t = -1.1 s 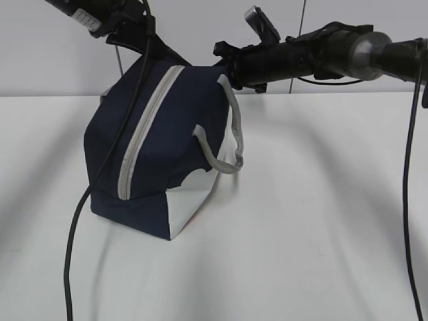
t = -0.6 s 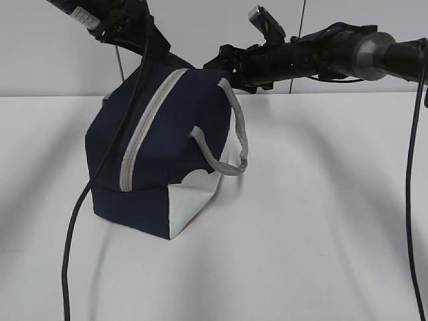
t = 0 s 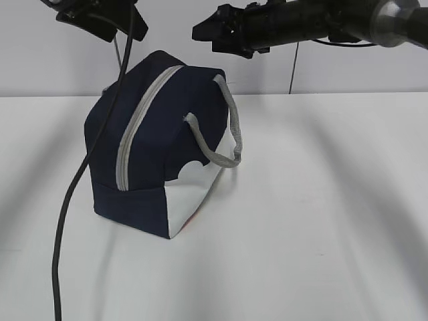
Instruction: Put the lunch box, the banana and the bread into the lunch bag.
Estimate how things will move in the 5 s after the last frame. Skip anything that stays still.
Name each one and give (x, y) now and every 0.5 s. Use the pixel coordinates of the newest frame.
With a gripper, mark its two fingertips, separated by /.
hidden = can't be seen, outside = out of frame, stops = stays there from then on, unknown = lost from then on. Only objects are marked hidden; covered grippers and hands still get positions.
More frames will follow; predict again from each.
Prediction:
robot's left gripper: (120, 37)/(143, 35) (83, 20)/(113, 16) (27, 50)/(62, 45) outside outside stops
robot's right gripper: (196, 37)/(212, 46) (192, 28)/(208, 39) (224, 48)/(245, 53) (229, 56)/(255, 58) (250, 76)/(278, 77) (279, 91)/(309, 90) (332, 108)/(363, 103) (415, 114)/outside outside outside outside

